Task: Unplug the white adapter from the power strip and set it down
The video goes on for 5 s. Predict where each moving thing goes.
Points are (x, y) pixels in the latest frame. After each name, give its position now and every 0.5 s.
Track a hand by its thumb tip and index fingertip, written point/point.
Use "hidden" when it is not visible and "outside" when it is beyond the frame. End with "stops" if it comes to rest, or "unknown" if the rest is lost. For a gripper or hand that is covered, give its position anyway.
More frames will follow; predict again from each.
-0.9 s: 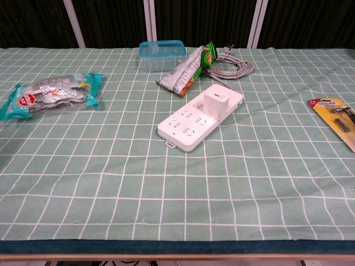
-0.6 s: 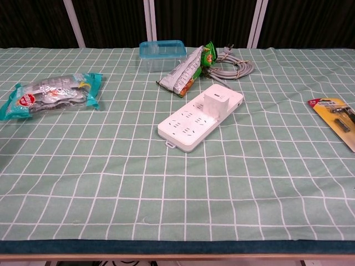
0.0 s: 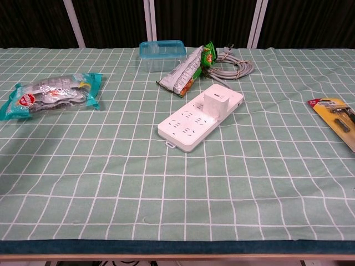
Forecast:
left robot hand: outside (53, 114)/(87, 68) (143, 142)/(174, 107) (156, 153)/(185, 121) (164, 161)/(192, 130) (165, 162)/(193, 132) (166, 163)/(193, 132) stops
right robot hand: outside outside outside outside (260, 96)/(219, 44) (244, 112)/(209, 74) (233, 120)/(204, 90) (227, 123)/(204, 99) (223, 122)/(206, 103) (225, 120)/(208, 96) (225, 120)/(208, 96)

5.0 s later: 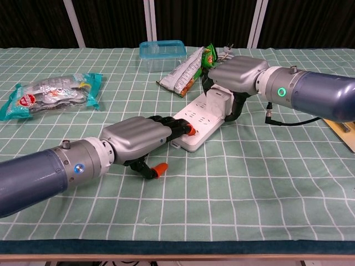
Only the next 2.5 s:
white adapter: (219, 103) (219, 103) (214, 93) (231, 76) (276, 81) (280, 118)
left robot hand: (167, 165)/(195, 133) (168, 166)/(195, 134) (168, 166)/(196, 134) (165, 154)/(191, 122) (132, 107)/(157, 61) (45, 78)/(64, 15)
right robot hand: (225, 120)/(208, 96) (226, 119)/(208, 95) (225, 108)/(204, 79) (241, 92)/(224, 62) (285, 98)/(270, 66) (319, 95)/(296, 58)

